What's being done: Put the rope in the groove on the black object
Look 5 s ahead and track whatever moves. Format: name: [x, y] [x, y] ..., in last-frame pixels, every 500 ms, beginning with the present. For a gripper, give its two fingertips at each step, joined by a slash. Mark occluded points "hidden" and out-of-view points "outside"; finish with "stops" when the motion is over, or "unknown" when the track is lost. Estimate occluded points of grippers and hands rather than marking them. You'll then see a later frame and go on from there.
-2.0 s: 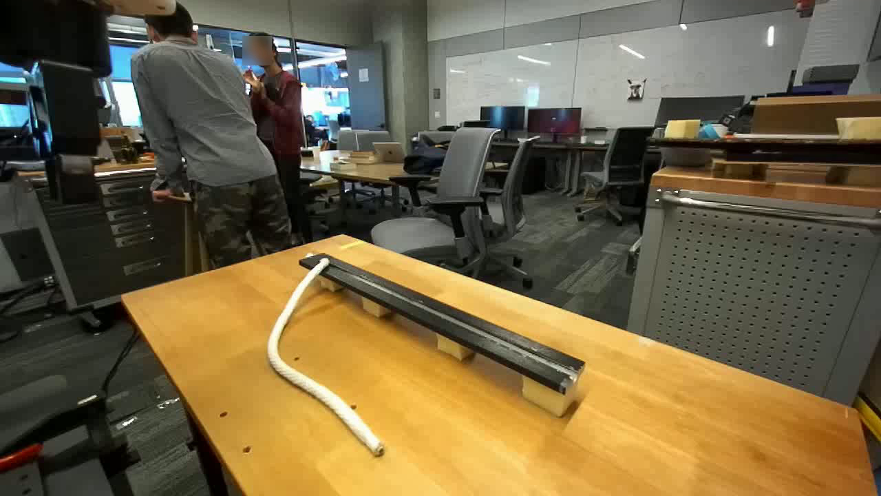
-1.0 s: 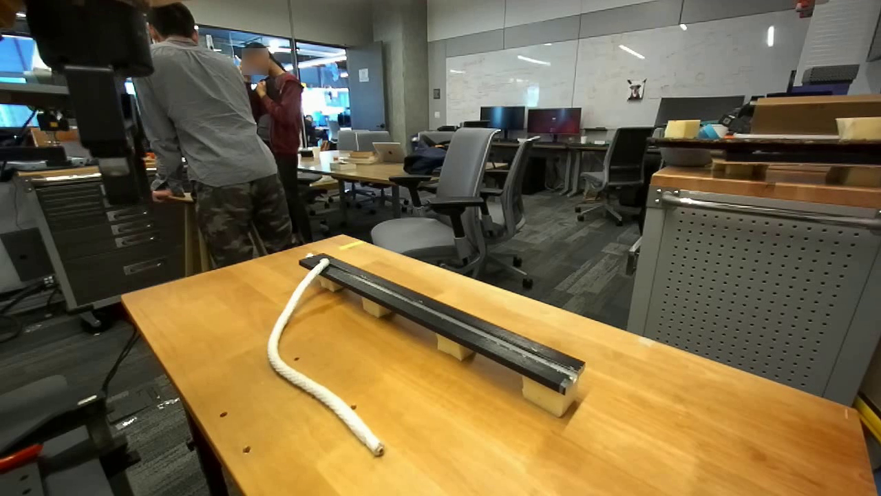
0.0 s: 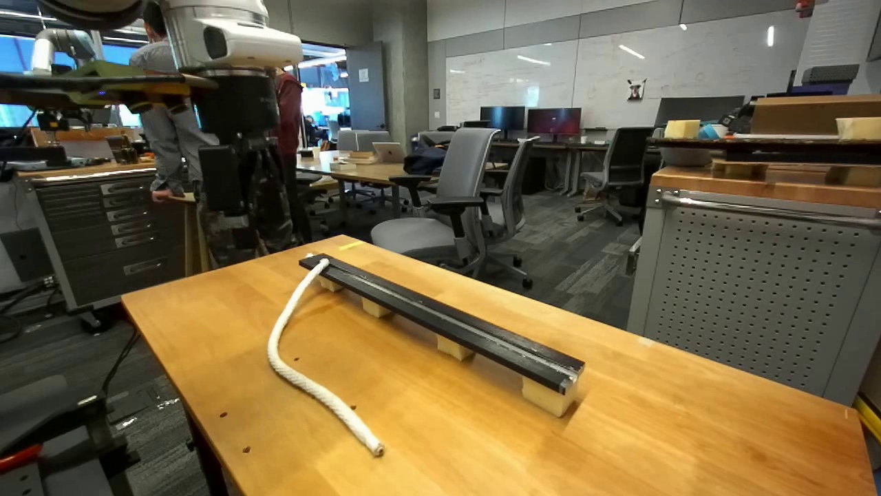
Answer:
white rope: [285, 369] [285, 369] [285, 369] [285, 369] [285, 369] [285, 369] [285, 369] [286, 369] [287, 368] [302, 362] [348, 345]
gripper: [250, 247]/[276, 225] [258, 243]/[282, 222] [257, 305]/[291, 272] [274, 359]/[319, 319] [319, 395]/[365, 353] [344, 425]/[390, 383] [353, 441]/[393, 406] [361, 448]/[384, 428] [372, 440]/[378, 435] [389, 410]/[394, 405] [442, 342]/[446, 337]

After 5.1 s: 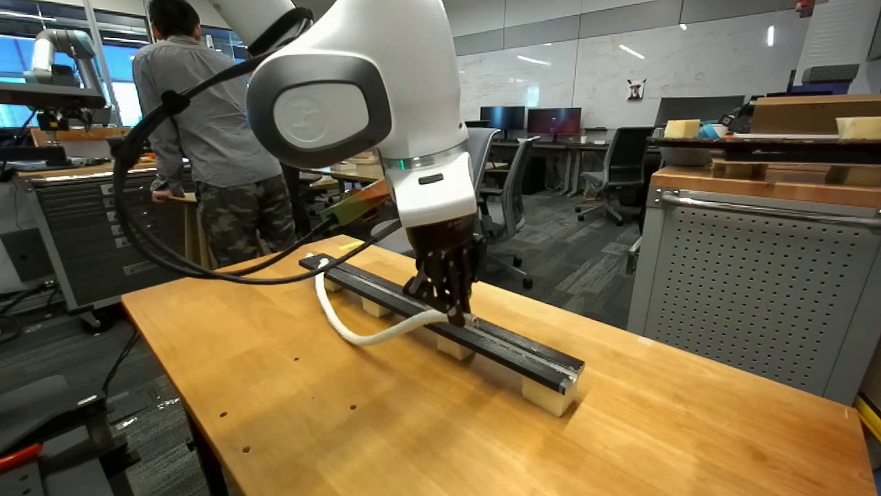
white rope: [366, 339] [408, 296] [426, 280] [431, 295] [434, 299] [436, 299] [435, 308] stops
gripper: [457, 326]/[461, 321] [500, 278]/[504, 273] [522, 251]/[526, 247] [527, 272]/[530, 268] [543, 297]/[546, 292] [547, 333]/[551, 329] [547, 353]/[550, 349] [550, 364]/[553, 360] [553, 370]/[557, 366] [557, 371]/[560, 367] [560, 375]/[568, 366]

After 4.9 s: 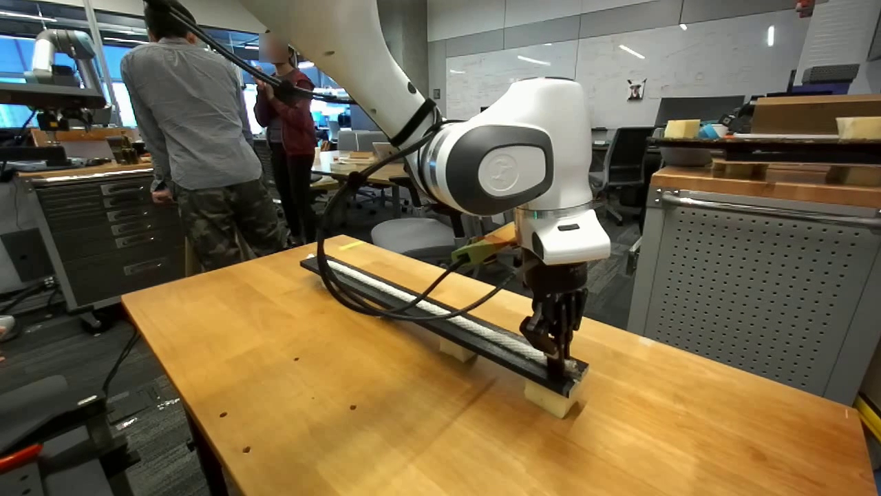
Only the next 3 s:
gripper: [558, 372]/[562, 367] [567, 385]/[587, 359] [538, 345]/[557, 310] [453, 317]/[460, 288] [378, 288]/[376, 267] [334, 275]/[328, 256] [330, 275]/[324, 256]

